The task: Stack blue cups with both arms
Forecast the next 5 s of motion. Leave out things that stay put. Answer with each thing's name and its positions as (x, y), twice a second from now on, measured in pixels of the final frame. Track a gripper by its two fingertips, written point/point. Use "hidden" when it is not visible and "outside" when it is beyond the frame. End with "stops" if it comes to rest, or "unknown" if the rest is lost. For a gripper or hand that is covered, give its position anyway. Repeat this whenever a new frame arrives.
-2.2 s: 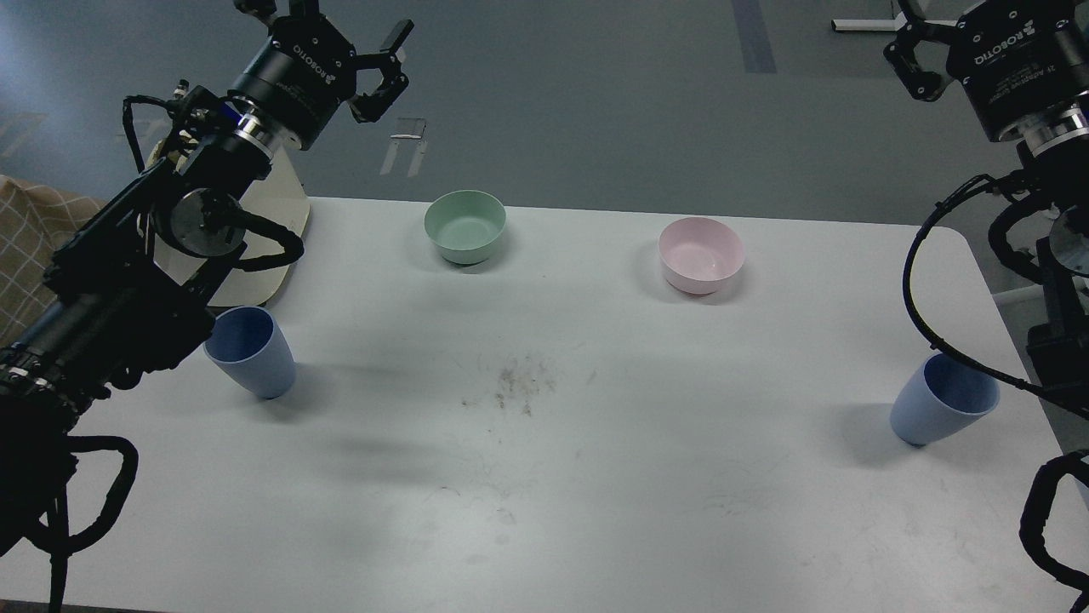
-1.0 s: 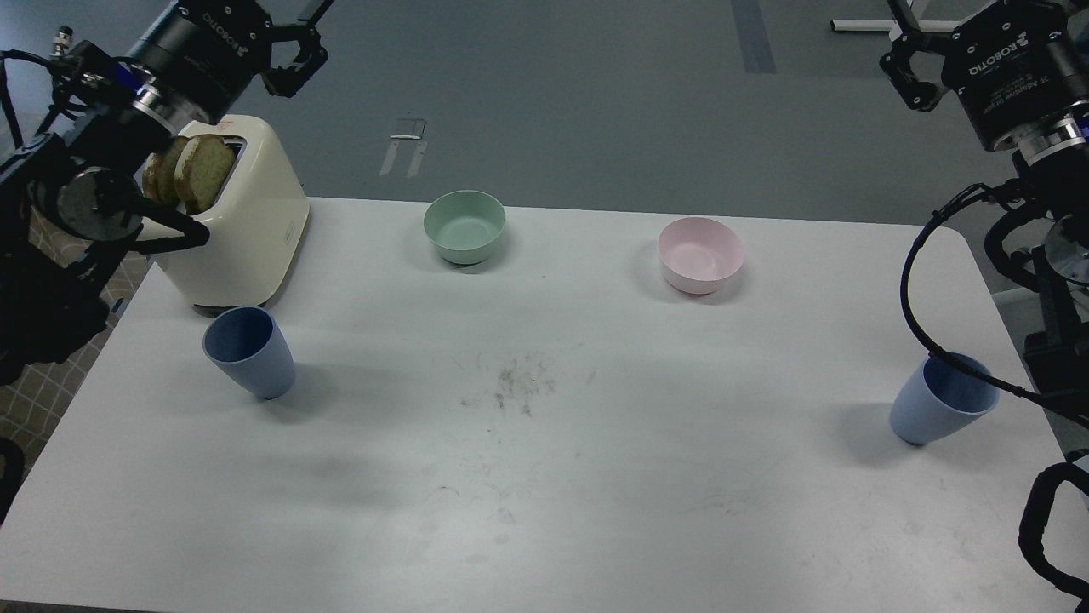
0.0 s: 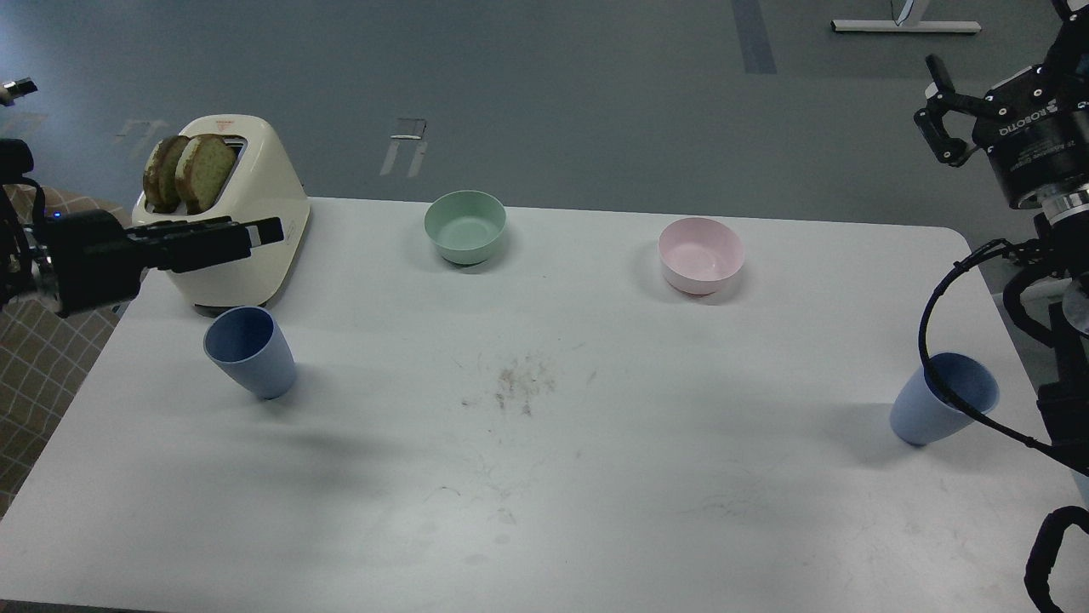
blue cup: (250, 352) (250, 352) (259, 340) (272, 323) (317, 293) (476, 251) (549, 301) (549, 324) stops
robot's left gripper: (279, 228)/(235, 227) (226, 303)/(182, 295) (234, 319)/(198, 315) (221, 323)/(221, 323) (258, 264)/(258, 264) (452, 199)/(452, 199) (543, 264)/(543, 264) (537, 285)/(537, 285) (547, 293)/(540, 285) (556, 279)/(513, 246) outside/(458, 21)
robot's right gripper: outside/(941, 48) outside/(989, 62) outside/(991, 63) outside/(990, 63) outside/(997, 70) outside/(1041, 104) outside/(1073, 116) outside/(1065, 120) outside/(1064, 120) outside/(1075, 128) outside

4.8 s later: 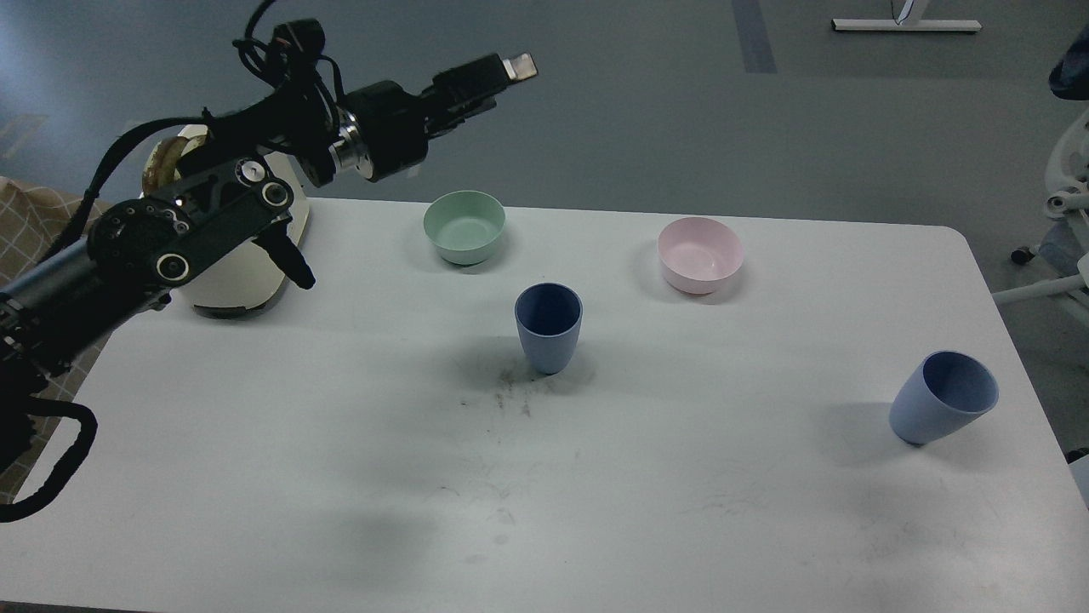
blue cup: (943, 398) (943, 398) (943, 398) (943, 398) (943, 398) (937, 397) (926, 341) (880, 188) (661, 197) (535, 249) (543, 271)
robot's left gripper: (546, 121)/(502, 136) outside outside/(260, 10) outside/(285, 10) outside/(307, 30) outside/(305, 33) outside/(307, 35) outside/(307, 26) outside/(311, 18) outside/(317, 14) outside/(319, 10)
robot's right gripper: outside outside (996, 92)/(1061, 113) (966, 285)/(1028, 292) (943, 348)/(999, 351) (949, 379)/(975, 381) (975, 383)/(975, 383) (950, 203)/(950, 203) (673, 144)/(673, 144) (557, 235)/(557, 235) (570, 247)/(570, 247)

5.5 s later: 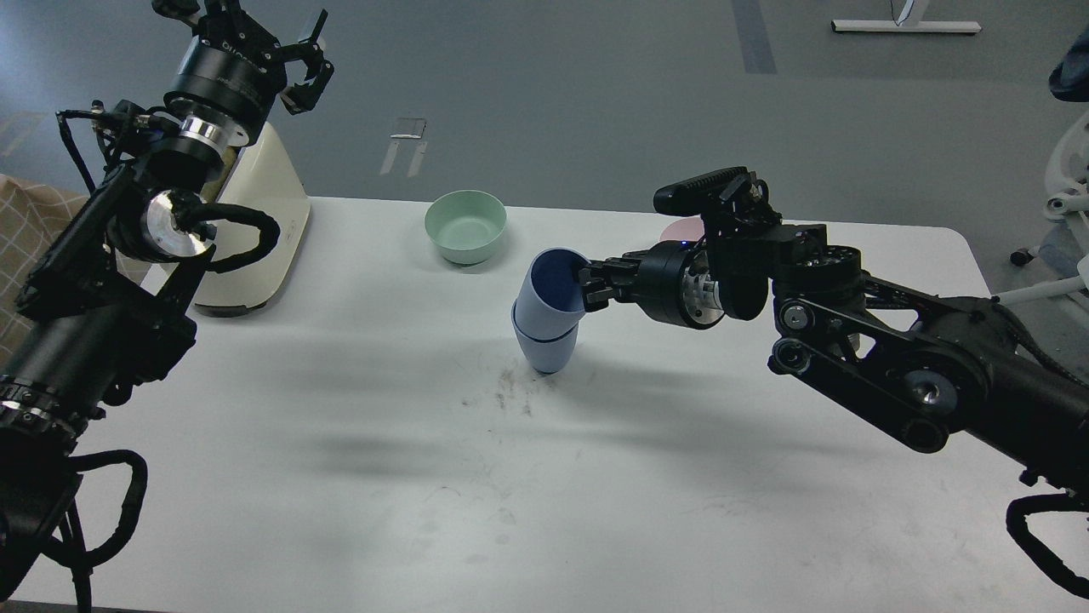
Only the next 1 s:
robot's right gripper: (570, 272)/(578, 269) (569, 274)/(600, 264) (606, 40)/(669, 62)

